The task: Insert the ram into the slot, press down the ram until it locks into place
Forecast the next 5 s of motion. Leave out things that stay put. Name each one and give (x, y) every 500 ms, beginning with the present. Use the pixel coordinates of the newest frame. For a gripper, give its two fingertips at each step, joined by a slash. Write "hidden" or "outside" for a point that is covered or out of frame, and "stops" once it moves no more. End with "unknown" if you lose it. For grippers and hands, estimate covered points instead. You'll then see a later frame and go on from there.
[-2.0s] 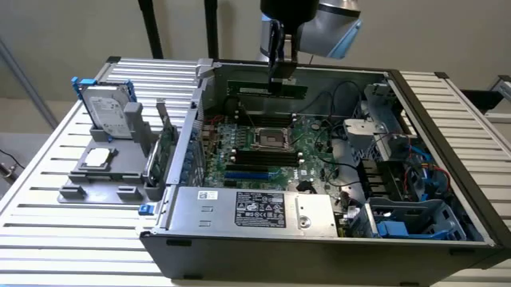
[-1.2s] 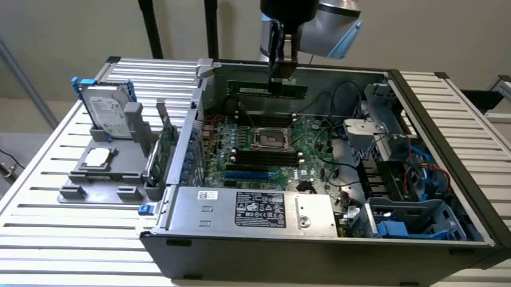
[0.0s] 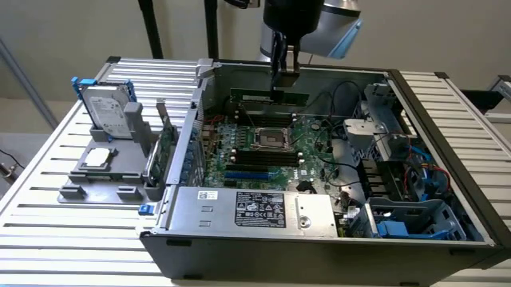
green RAM stick: (269, 97) (270, 102) (271, 106) (273, 111) (275, 115) (275, 118) (274, 122) (272, 125) (271, 129) (270, 132) (270, 136)
gripper: (279, 89)/(279, 90) (279, 94)/(279, 95) (280, 98)/(280, 99) (281, 102)/(281, 103) (283, 106)/(283, 107) (282, 110)/(283, 111) (281, 114)/(281, 115) (279, 117)/(279, 118) (278, 119)/(278, 120) (277, 122)/(277, 123) (276, 126)/(277, 127)

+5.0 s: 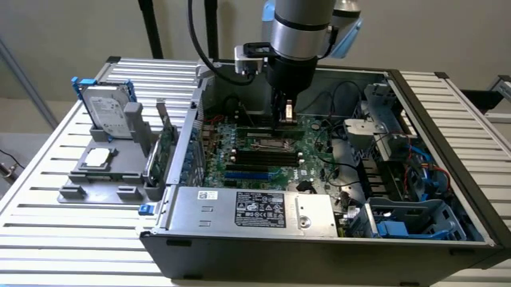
green RAM stick: (270, 136) (269, 139) (269, 142) (269, 145) (268, 149) (268, 150) stops
gripper: (276, 126)/(277, 127) (276, 129)/(276, 130) (275, 132)/(275, 133) (274, 135)/(274, 136) (274, 138)/(274, 139) (274, 140)/(274, 141) stops

